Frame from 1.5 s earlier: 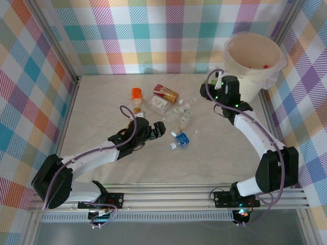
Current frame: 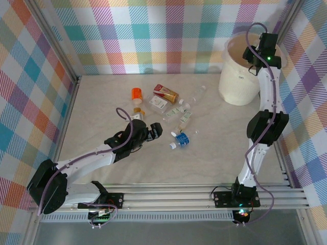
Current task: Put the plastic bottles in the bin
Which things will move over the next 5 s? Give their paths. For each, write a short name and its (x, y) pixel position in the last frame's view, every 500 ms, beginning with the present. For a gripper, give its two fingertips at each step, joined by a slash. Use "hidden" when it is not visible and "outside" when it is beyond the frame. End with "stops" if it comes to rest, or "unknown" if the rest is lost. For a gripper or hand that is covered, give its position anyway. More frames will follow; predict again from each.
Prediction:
clear bottle with blue label: (185, 139) (185, 139) (185, 139) (185, 139) (185, 139) (185, 139) (185, 139) (185, 139) (184, 140) (188, 139) (192, 138)
robot's left gripper: (143, 129)/(158, 124) (143, 131)/(159, 125) (143, 131)/(159, 125) (143, 131)/(159, 125) (144, 131)/(159, 126) (135, 127)/(152, 122) (114, 128)/(133, 122) (116, 130)/(134, 124) (118, 129)/(135, 123) (119, 129)/(136, 123) (128, 128)/(144, 123)
robot's right gripper: (252, 51)/(261, 55) (250, 58)/(259, 61) (245, 60)/(256, 64) (249, 59)/(264, 65) (242, 55)/(263, 62) (226, 78)/(242, 87) (207, 110)/(218, 122) (190, 125)/(201, 138) (185, 131)/(194, 143) (190, 134)/(198, 143) (190, 131)/(198, 136)

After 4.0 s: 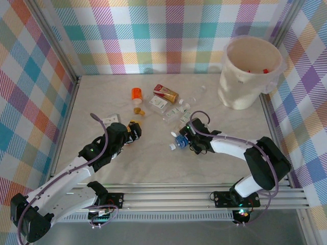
clear bottle with blue label: (184, 140) (188, 139) (192, 138) (198, 125) (209, 96) (220, 64) hidden hidden (266, 62) hidden hidden
robot's left gripper: (118, 129)/(135, 123) (119, 129)/(136, 123) (128, 128)/(144, 123) (142, 124)/(157, 121) (151, 120)/(163, 117) (150, 120)/(162, 116) (148, 119)/(161, 115) (147, 120)/(160, 116) (147, 121)/(161, 117) (145, 123)/(159, 119) (123, 123)/(142, 119)
robot's right gripper: (185, 131)/(194, 143) (190, 134)/(198, 143) (190, 131)/(198, 135) (194, 118)/(204, 119) (192, 88)/(203, 87) (210, 57)/(222, 56) (246, 38)/(258, 38) (259, 50)/(270, 50) (264, 48)/(279, 47) (266, 49)/(285, 51) (256, 46)/(279, 50)

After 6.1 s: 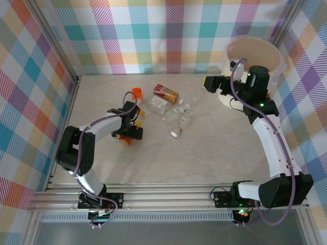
yellow-label bottle with yellow cap: (133, 128) (134, 129) (145, 123) (163, 113) (182, 110) (189, 111) (190, 110) (207, 83) (225, 57) (243, 42) (245, 48)
robot's left gripper: (121, 132)/(138, 134) (125, 134)/(136, 136) (132, 133)/(141, 135) (159, 123)/(167, 125) (182, 120)/(187, 123) (187, 121)/(192, 124) (182, 119)/(193, 123) (165, 117)/(179, 121) (142, 120)/(158, 120) (136, 124)/(152, 122) (137, 125)/(153, 123)
robot's right gripper: (207, 76)/(222, 75) (200, 88)/(214, 90) (200, 93)/(213, 95) (195, 96)/(205, 97) (182, 97)/(191, 94) (180, 101)/(189, 100) (183, 99)/(188, 98) (198, 84)/(206, 85) (219, 46)/(227, 47) (251, 24)/(259, 27) (247, 40)/(255, 43)

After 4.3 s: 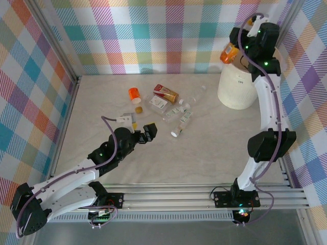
yellow-label bottle with yellow cap: (237, 42) (248, 43) (243, 54) (240, 62) (241, 64) stops
clear bottle with wide white cap: (183, 122) (183, 122) (183, 122) (183, 122) (183, 122) (183, 122) (183, 122) (183, 122) (183, 122) (185, 125) (189, 128)
robot's left gripper: (137, 122)/(153, 121) (137, 125)/(153, 123) (137, 125)/(153, 123) (137, 126)/(153, 123) (136, 127)/(153, 124) (136, 128)/(153, 123) (134, 129)/(149, 122) (133, 130)/(147, 121) stops
robot's right gripper: (239, 28)/(248, 30) (251, 31)/(260, 35) (236, 46)/(250, 51) (232, 43)/(249, 50) (233, 42)/(250, 49) (213, 63)/(230, 67) (193, 100)/(210, 105) (188, 114)/(204, 122) (180, 112)/(195, 120) (186, 122)/(202, 127) (186, 121)/(199, 123)

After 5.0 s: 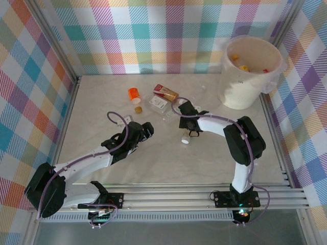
clear bottle with wide white cap: (189, 128) (194, 129) (202, 113) (211, 98) (240, 65) (261, 58) (253, 56) (236, 56) stops
robot's left gripper: (133, 131)/(148, 123) (135, 132)/(150, 124) (151, 125)/(165, 120) (159, 118)/(171, 116) (150, 118)/(164, 115) (147, 120)/(160, 116) (147, 121)/(160, 117) (147, 122)/(161, 118) (140, 124)/(155, 119) (126, 122)/(142, 114) (128, 111)/(142, 104)
robot's right gripper: (186, 121)/(199, 123) (191, 122)/(200, 123) (193, 108)/(202, 109) (206, 87)/(216, 88) (240, 52)/(250, 57) (266, 46)/(270, 55) (265, 45)/(265, 56) (267, 32)/(265, 52) (262, 38)/(265, 57) (247, 40)/(260, 54) (221, 81)/(234, 86)

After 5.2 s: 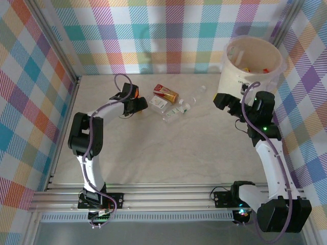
orange-label bottle with gold cap: (135, 100) (136, 100) (136, 100) (133, 102) (144, 104) (168, 107) (180, 108) (185, 102) (208, 79) (240, 56) (247, 57)
robot's left gripper: (131, 107)/(143, 102) (134, 106)/(144, 103) (136, 107)/(142, 105) (132, 111)/(138, 109) (146, 112)/(152, 111) (167, 118)/(173, 121) (178, 119)/(183, 122) (177, 116)/(185, 120) (162, 114)/(178, 118) (151, 118)/(168, 119) (149, 118)/(166, 118)
robot's right gripper: (217, 94)/(230, 99) (217, 95)/(231, 100) (217, 96)/(230, 100) (213, 96)/(224, 100) (198, 99)/(208, 103) (184, 98)/(192, 100) (176, 101)/(182, 100) (177, 98)/(182, 97) (208, 66)/(217, 67) (247, 38)/(257, 43) (248, 51)/(258, 55)

